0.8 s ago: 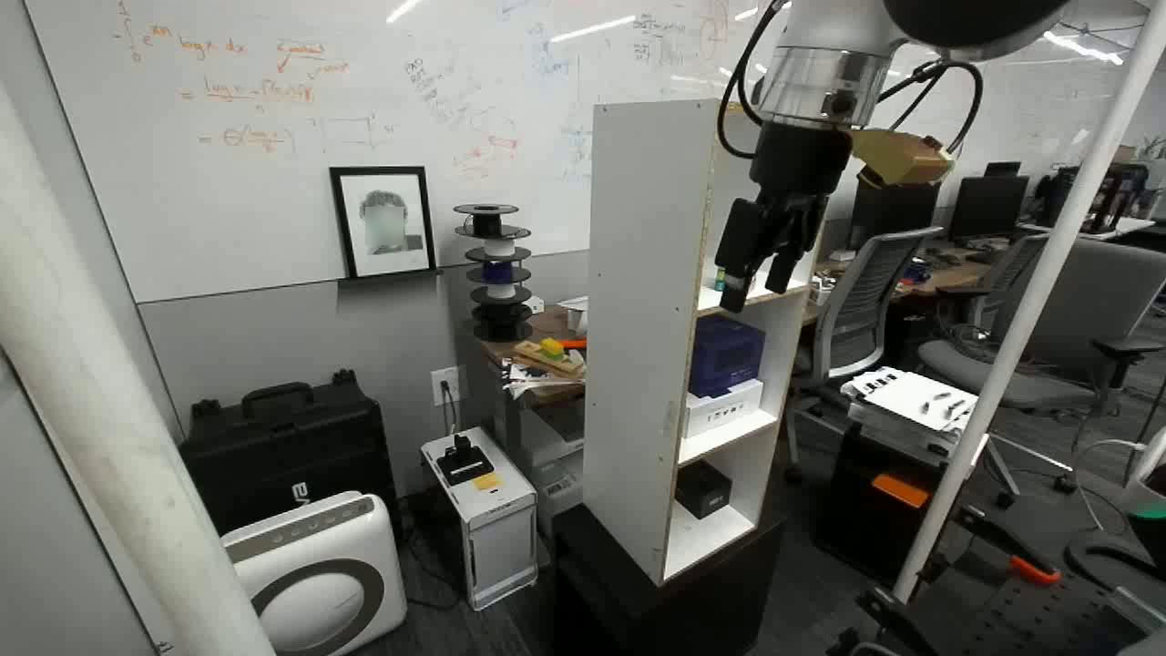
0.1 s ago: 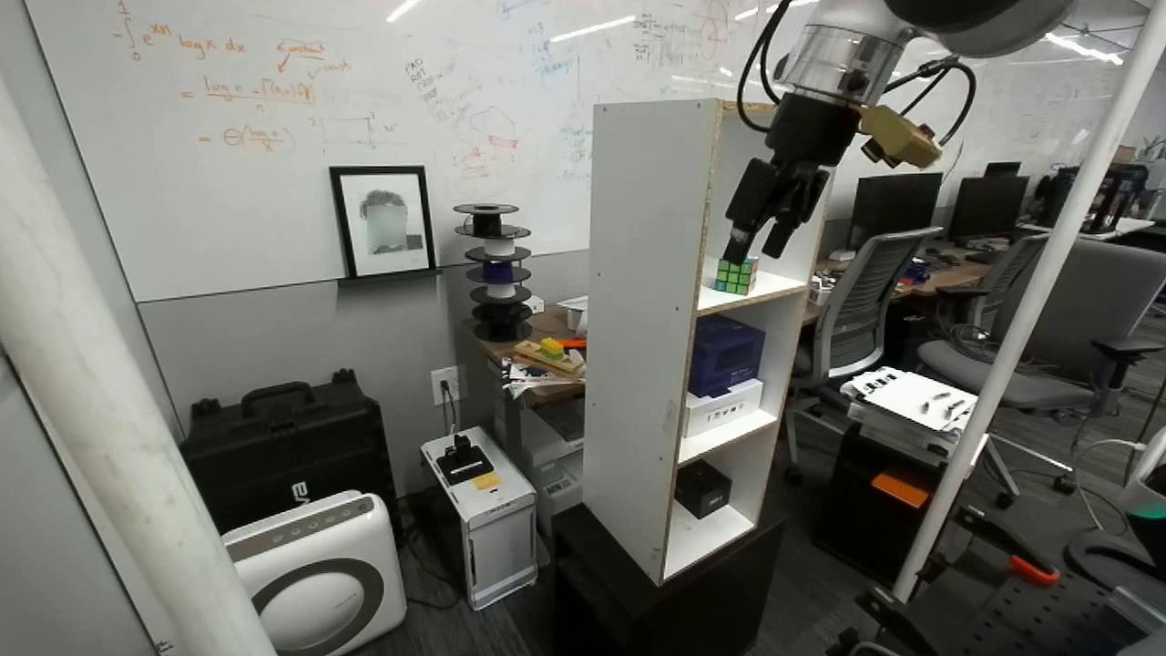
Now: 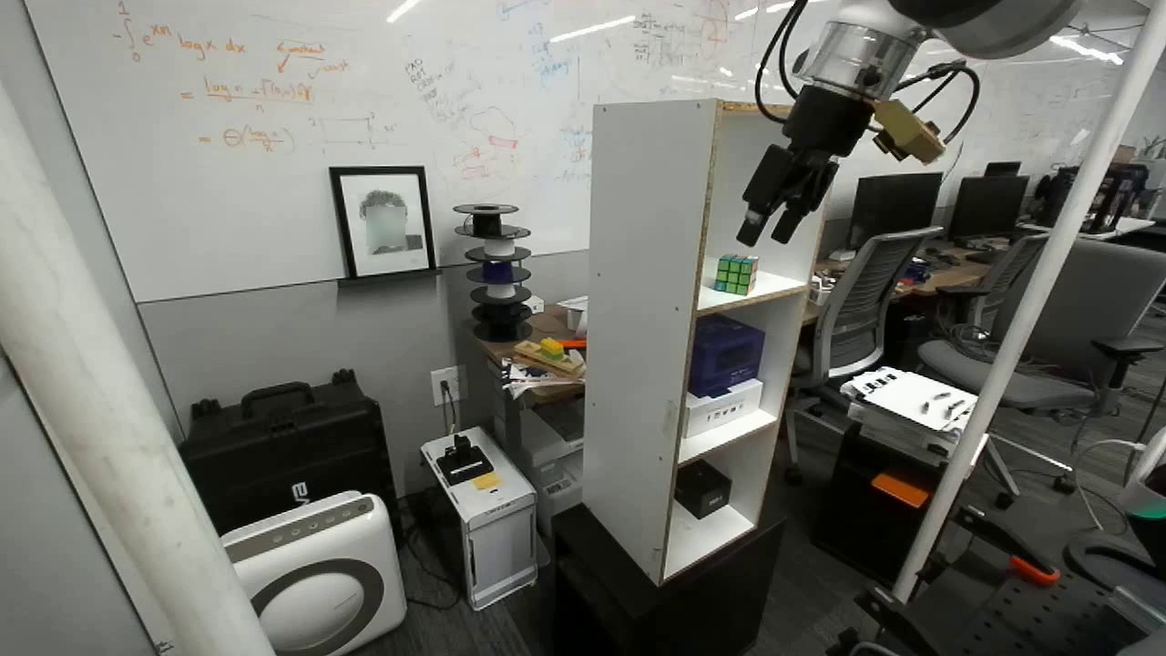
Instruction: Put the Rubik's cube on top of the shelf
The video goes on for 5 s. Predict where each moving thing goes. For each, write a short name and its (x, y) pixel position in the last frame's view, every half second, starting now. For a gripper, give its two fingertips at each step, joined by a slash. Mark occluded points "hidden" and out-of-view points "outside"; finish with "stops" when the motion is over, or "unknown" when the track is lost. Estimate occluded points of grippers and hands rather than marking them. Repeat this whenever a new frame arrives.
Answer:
Rubik's cube: (736, 275) (736, 275) (736, 275) (734, 275) (733, 274) (732, 269) (747, 227) (774, 153) (802, 79) (797, 59) (772, 77)
gripper: (777, 241)/(747, 244) (803, 250)/(786, 257) (777, 263)/(757, 277) (752, 268)/(730, 284) (744, 265)/(722, 281) (733, 272)/(716, 282) (748, 261)/(728, 267) (828, 237)/(799, 240) (829, 102)/(794, 93) (791, 68)/(756, 58) (780, 82)/(728, 72)

